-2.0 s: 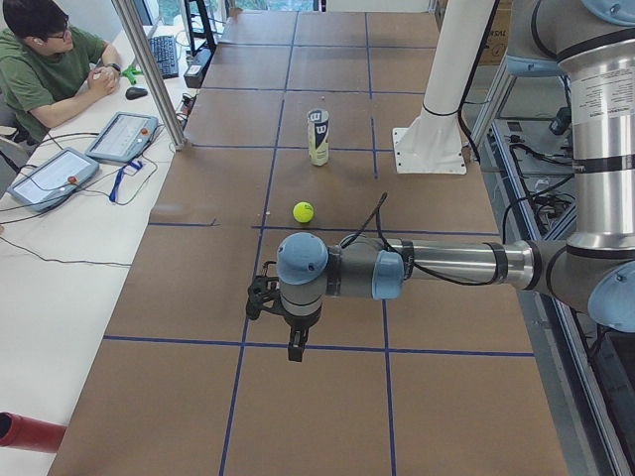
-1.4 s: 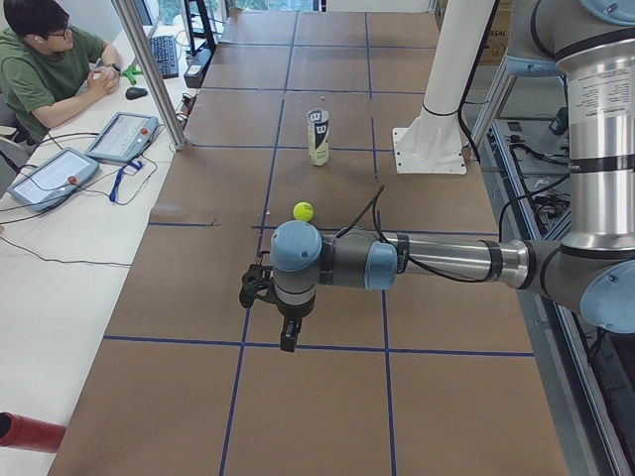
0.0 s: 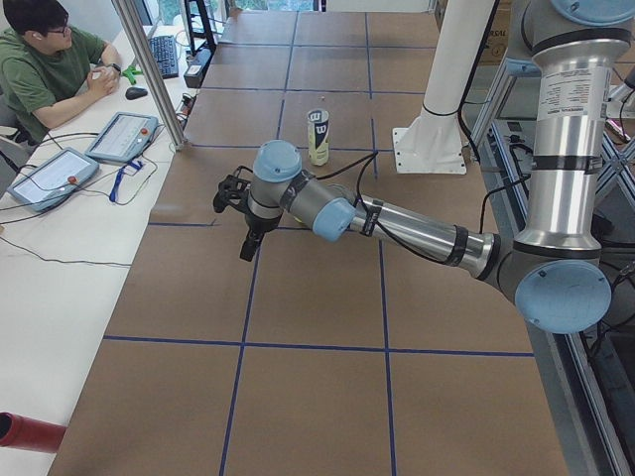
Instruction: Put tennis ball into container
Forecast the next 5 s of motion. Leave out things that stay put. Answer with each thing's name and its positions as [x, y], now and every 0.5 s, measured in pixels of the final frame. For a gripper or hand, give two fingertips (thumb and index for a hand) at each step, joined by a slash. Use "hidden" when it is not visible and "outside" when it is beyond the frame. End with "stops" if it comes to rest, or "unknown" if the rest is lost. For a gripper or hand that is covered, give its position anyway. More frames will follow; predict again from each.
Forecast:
yellow tennis ball: [304, 212] [304, 212] [304, 212] [304, 212] [304, 212] [304, 212] [304, 212] [304, 212] [303, 192] [302, 150] [304, 118]
human hand on the left: [100, 68]/[114, 71] [100, 68]/[114, 71] [100, 68]/[114, 71] [100, 68]/[114, 71] [100, 68]/[114, 71] [100, 68]/[114, 71] [101, 68]/[115, 71] [101, 68]/[115, 70] [102, 59]/[113, 70] [73, 51]/[85, 59] [60, 47]/[72, 53]
human hand on the right: [100, 71]/[95, 77] [100, 71]/[95, 77] [100, 71]/[95, 77] [100, 71]/[95, 77] [100, 71]/[95, 77] [100, 71]/[95, 77] [100, 71]/[95, 77] [100, 72]/[96, 78] [103, 77]/[106, 89] [100, 73]/[103, 86] [99, 71]/[102, 84]
robot's left gripper: [248, 258]/[262, 230] [278, 215]/[284, 189] [288, 204]/[289, 182] [296, 214]/[295, 193] [300, 219]/[300, 200] [302, 222]/[302, 203] [304, 224]/[304, 204] [304, 222]/[304, 208] [306, 203]/[306, 189] [302, 162]/[301, 148] [307, 126]/[303, 113]

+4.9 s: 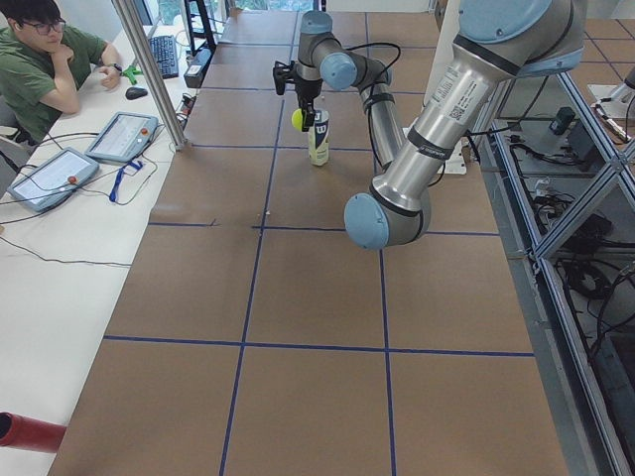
yellow tennis ball: [303, 120] [310, 112] [316, 107] [317, 115] stops
human hand on the left: [60, 47]/[71, 53] [60, 47]/[72, 53] [61, 47]/[72, 53] [61, 47]/[72, 53] [61, 47]/[72, 53] [61, 47]/[72, 53] [88, 59]/[98, 60] [117, 71]/[125, 67] [132, 77]/[139, 71] stops
human hand on the right: [99, 71]/[102, 84] [99, 71]/[102, 84] [99, 71]/[102, 84] [99, 71]/[102, 84] [99, 71]/[102, 84] [99, 71]/[102, 84] [87, 69]/[89, 82] [74, 68]/[76, 80] [67, 66]/[69, 78] outside outside
robot's left gripper: [305, 132]/[302, 119] [314, 118]/[309, 106] [319, 118]/[315, 106] [320, 118]/[314, 103] [319, 121]/[313, 104] [283, 154]/[287, 135] [239, 231]/[253, 209] [250, 323]/[266, 292] [285, 363]/[295, 328] [284, 362]/[295, 326] [279, 355]/[290, 320]

